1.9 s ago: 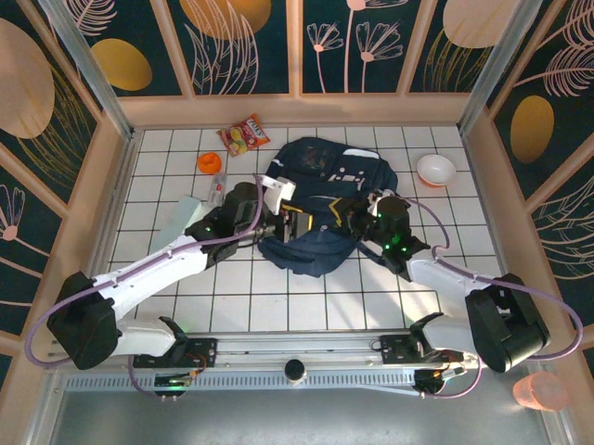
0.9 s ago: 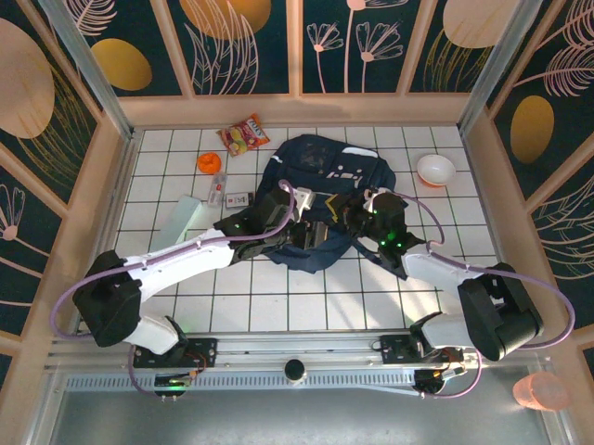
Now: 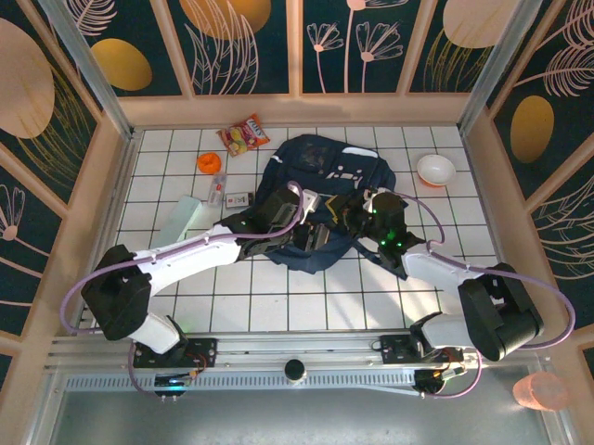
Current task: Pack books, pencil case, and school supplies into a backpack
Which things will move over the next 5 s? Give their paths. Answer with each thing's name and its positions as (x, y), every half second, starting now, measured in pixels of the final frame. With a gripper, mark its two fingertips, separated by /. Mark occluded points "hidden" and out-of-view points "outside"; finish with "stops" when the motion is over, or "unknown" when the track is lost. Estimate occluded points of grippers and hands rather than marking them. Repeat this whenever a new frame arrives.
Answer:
navy blue backpack: (324, 202) (324, 202) (328, 203) (332, 204) (334, 206) (336, 211) (336, 214) stops
robot's left gripper: (311, 227)/(326, 233) (317, 231)/(320, 232) (304, 226)/(304, 226) (300, 227)/(300, 227) (309, 227)/(309, 227) (287, 211)/(287, 211) (288, 213)/(288, 213) (284, 208)/(284, 208) (281, 190)/(281, 190) (268, 179)/(279, 182) (234, 179)/(255, 176)
robot's right gripper: (327, 202)/(328, 204) (328, 202)/(328, 205) (337, 198)/(337, 201) (340, 187)/(344, 199) (327, 197)/(328, 200) (350, 177)/(350, 178) (339, 187)/(346, 199) (344, 180)/(345, 181) (357, 171)/(357, 172) (359, 166)/(360, 167) (357, 157)/(357, 158)

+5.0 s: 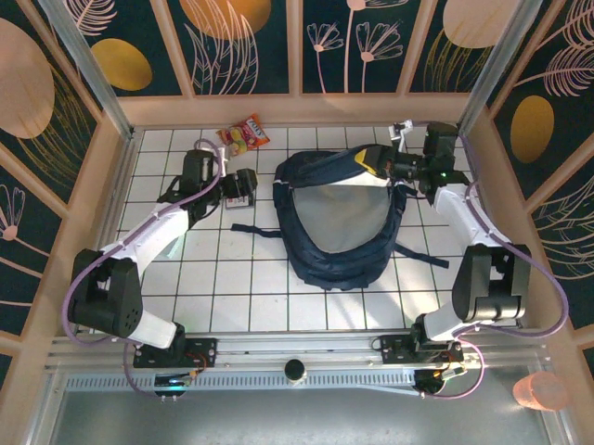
mint green pencil case: (176, 225) (176, 225) (176, 225) (176, 225) (177, 223) (179, 219) (181, 219) (182, 219) (189, 208) (199, 194) (261, 190)
robot's left gripper: (233, 180)/(254, 176) (225, 199)/(245, 190) (209, 202)/(232, 194) (157, 197)/(188, 204) (161, 209)/(189, 217) (167, 203)/(193, 210) (161, 201)/(189, 208) (171, 217)/(197, 225) (176, 218)/(195, 223) (181, 194)/(199, 201) (264, 183)/(275, 200)
robot's right gripper: (357, 157)/(357, 158) (355, 190)/(362, 198) (358, 210)/(361, 214) (356, 187)/(357, 188) (355, 166)/(355, 167) (352, 164)/(353, 166) stops

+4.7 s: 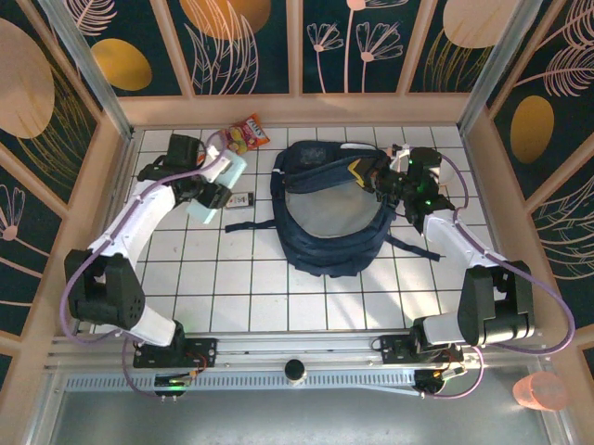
mint green pencil case: (217, 186) (290, 193) (317, 216) (331, 200) (332, 190) stops
robot's left gripper: (210, 184)/(226, 194) (284, 189)/(291, 209) (315, 206)/(314, 228) (328, 189)/(326, 209) (328, 175)/(329, 199) (316, 178)/(322, 207) (244, 173)/(268, 189) (207, 174)/(237, 178) (195, 184)/(220, 186) (200, 180)/(224, 184) (206, 183)/(226, 186)

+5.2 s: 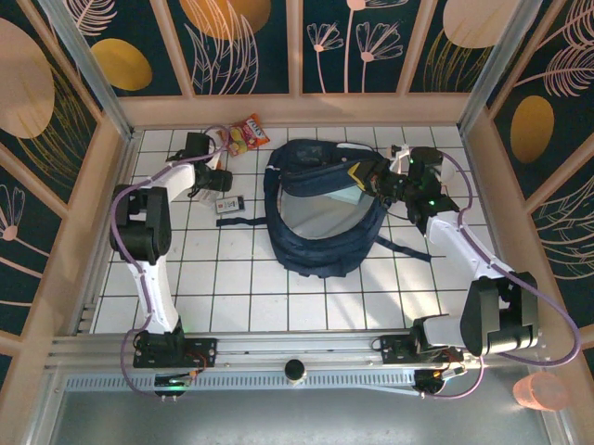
navy blue backpack: (325, 207) (325, 207) (325, 207) (325, 207) (325, 207) (326, 206) (330, 203) (333, 200) (335, 200) (334, 203) (333, 204)
mint green pencil case: (332, 190) (332, 190) (332, 190) (332, 190) (332, 190) (334, 189) (337, 188) (341, 186) (343, 185) hidden hidden
clear plastic stationery case: (213, 192) (213, 192) (213, 192) (233, 189) (254, 187) (266, 185) hidden hidden hidden hidden hidden
robot's left gripper: (205, 178)/(227, 181) (203, 166)/(227, 170) (207, 185)/(226, 187) (210, 184)/(221, 185) (246, 152)/(254, 159) (285, 189)/(288, 203) (320, 214)/(319, 226) (332, 206)/(331, 218) (332, 191)/(332, 218) (301, 181)/(313, 209) (284, 194)/(305, 206)
robot's right gripper: (351, 170)/(351, 171) (351, 171)/(351, 172) (351, 171)/(352, 172) (351, 171)/(352, 172) (351, 171)/(352, 172) (351, 171)/(351, 172) (351, 171)/(351, 172) (357, 167)/(357, 169) (357, 167)/(357, 168) (354, 172)/(355, 173) (346, 228)/(347, 230)

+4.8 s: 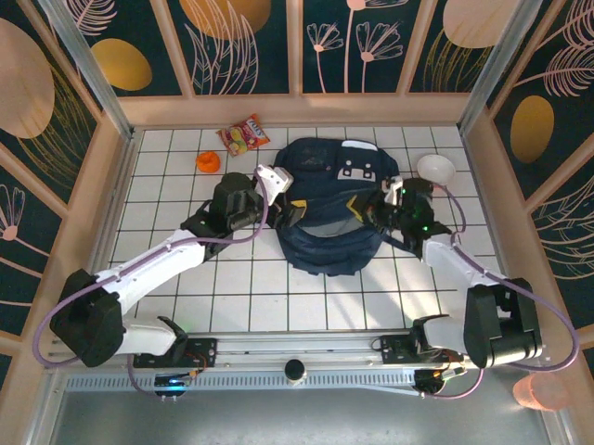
robot's left gripper: (284, 182)/(304, 202) (278, 192)/(300, 195) (283, 198)/(296, 196) (290, 223)/(301, 221) (278, 203)/(295, 200) (239, 212)/(258, 201) (229, 215)/(248, 202) (229, 218)/(248, 205) (228, 226)/(247, 207) (237, 205)/(257, 198) (273, 187)/(284, 206)
robot's right gripper: (348, 204)/(348, 205) (343, 218)/(350, 227) (373, 214)/(384, 222) (364, 217)/(371, 222) (362, 181)/(376, 179) (294, 214)/(308, 205) (292, 222)/(307, 213) (295, 223)/(310, 214) (301, 223)/(308, 219) (313, 198)/(313, 197) (319, 198)/(319, 198)

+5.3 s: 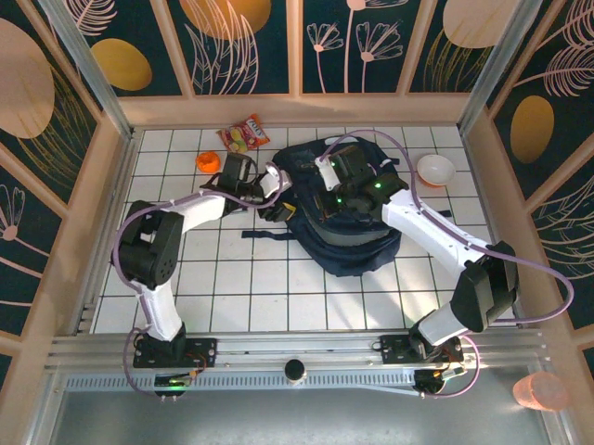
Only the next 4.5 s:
robot's left gripper: (287, 189)/(295, 209) (297, 196)/(300, 208) (298, 201)/(301, 210) (299, 201)/(300, 203) (298, 204)/(298, 204) (310, 220)/(310, 220) (306, 226)/(306, 226) (304, 228)/(304, 228) (313, 236)/(313, 236) (327, 242)/(331, 256)
robot's right gripper: (319, 198)/(319, 198) (319, 199)/(319, 199) (319, 199)/(319, 199) (322, 199)/(322, 199) (322, 202)/(323, 202) (320, 201)/(320, 201) (329, 212)/(341, 214) (336, 236)/(342, 242) (332, 227)/(334, 228) (331, 222)/(334, 224)

